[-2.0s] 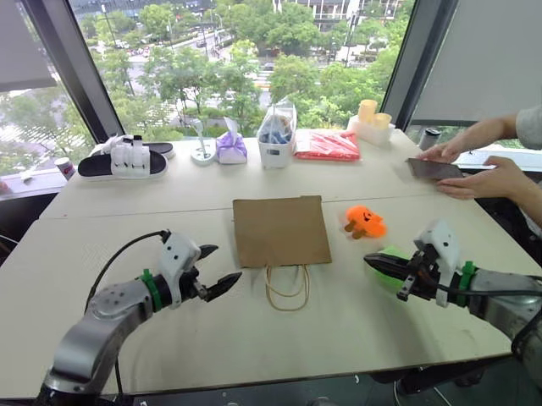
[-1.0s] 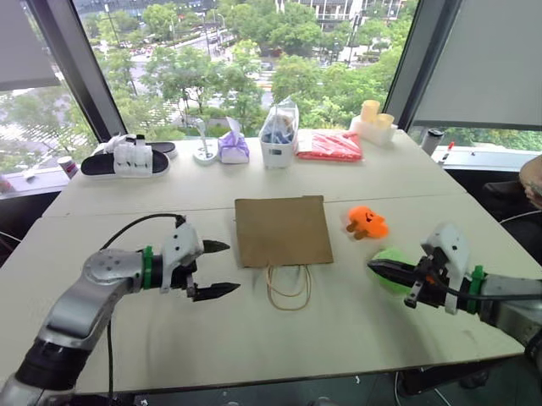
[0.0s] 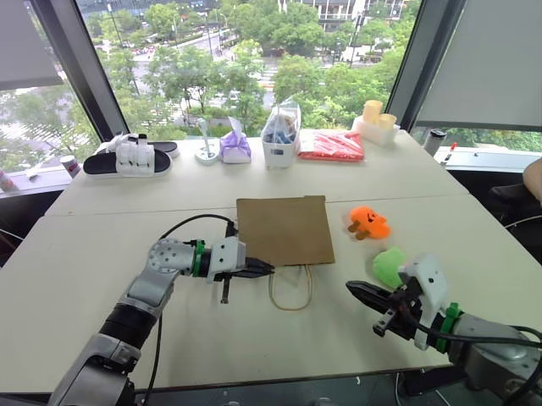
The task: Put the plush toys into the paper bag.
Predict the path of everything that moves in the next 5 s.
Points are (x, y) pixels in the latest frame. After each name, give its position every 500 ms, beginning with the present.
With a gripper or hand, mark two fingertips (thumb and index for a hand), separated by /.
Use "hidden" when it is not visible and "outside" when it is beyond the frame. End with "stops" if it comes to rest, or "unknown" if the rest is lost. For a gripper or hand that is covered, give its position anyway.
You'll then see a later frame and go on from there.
brown paper bag: (283, 232) (282, 227) (279, 220) (274, 218) (280, 219) (279, 220) (281, 221) (283, 222) (279, 218) stops
green plush toy: (395, 269) (395, 269) (395, 269) (395, 269) (395, 269) (400, 267) (395, 255) (305, 231) (268, 225) (266, 228) (266, 229)
dark smartphone: hidden hidden (518, 199) (516, 191) (536, 178) (535, 185) (539, 177) (539, 177) (537, 181) stops
left gripper: (274, 267)/(274, 271) (274, 216)/(274, 219) (265, 162)/(266, 166) (250, 148)/(251, 151) (262, 175)/(263, 178) (264, 175)/(265, 178) (266, 176)/(267, 178) (273, 176)/(274, 178) (275, 178)/(276, 181) (270, 177)/(271, 179) (266, 176)/(267, 178)
right gripper: (346, 285)/(347, 282) (314, 269)/(316, 267) (281, 245)/(284, 242) (285, 246)/(288, 243) (362, 255)/(388, 246) (381, 276)/(408, 261) (381, 261)/(392, 253) (293, 239)/(305, 232) (257, 231)/(270, 224) (314, 225)/(339, 216) (349, 224)/(373, 211)
human hand on the left: outside (531, 195)/(528, 206) (513, 189)/(502, 199) (513, 188)/(505, 198) (534, 183)/(539, 195) (534, 195)/(537, 204) (540, 191)/(539, 202) stops

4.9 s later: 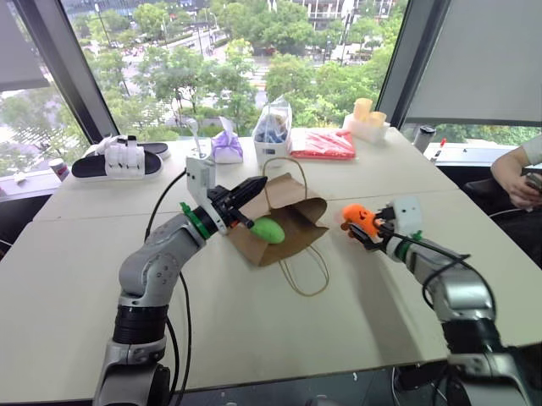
brown paper bag: (276, 219) (276, 219) (277, 219) (277, 219) (281, 215) (280, 215) (279, 216) (296, 216) (299, 217) stops
orange plush toy: (365, 222) (363, 219) (335, 224) (296, 219) (290, 215) (291, 214) (291, 213) hidden (311, 217) (311, 217) hidden
dark smartphone: (536, 181) (537, 182) (536, 180) (537, 180) (537, 181) (534, 184) (534, 185) (498, 166) (472, 151) (455, 148) (438, 149)
left gripper: (267, 176)/(268, 178) (263, 176)/(264, 178) (267, 174)/(267, 177) (270, 171)/(271, 173) (270, 173)/(271, 175) (272, 173)/(272, 176) (272, 173)/(273, 176) (270, 154)/(271, 157) (254, 172)/(272, 182) (244, 202)/(261, 217) (263, 214)/(277, 233)
right gripper: (348, 224)/(375, 211) (353, 222)/(366, 211) (326, 228)/(336, 222) (288, 220)/(299, 212) (281, 221)/(298, 212) (303, 252)/(325, 244) (318, 256)/(327, 252) (342, 193)/(345, 190) (330, 186)/(357, 178) (376, 197)/(408, 196) (333, 221)/(342, 220)
human hand on the left: (537, 192)/(539, 200) (539, 194)/(538, 202) (538, 192)/(539, 201) (539, 192)/(539, 201) (538, 192)/(539, 201) (531, 190)/(536, 201) (530, 190)/(537, 202) (501, 156)/(485, 171) (476, 133)/(454, 148) (455, 128)/(435, 143) (431, 137)/(427, 155)

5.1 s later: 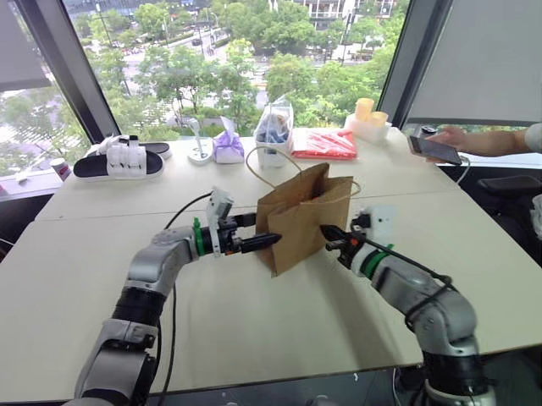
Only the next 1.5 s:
brown paper bag: (302, 217) (308, 223) (316, 230) (320, 239)
left gripper: (268, 216)/(282, 236) (279, 216)/(291, 230) (288, 218)/(295, 226) (289, 227)/(292, 229)
right gripper: (319, 227)/(323, 225) (343, 237)/(346, 235) (375, 248)/(378, 246) (402, 253)/(405, 250)
human hand on the left: (426, 140)/(426, 158) (422, 139)/(419, 153) (421, 138)/(413, 146) (424, 136)/(409, 140)

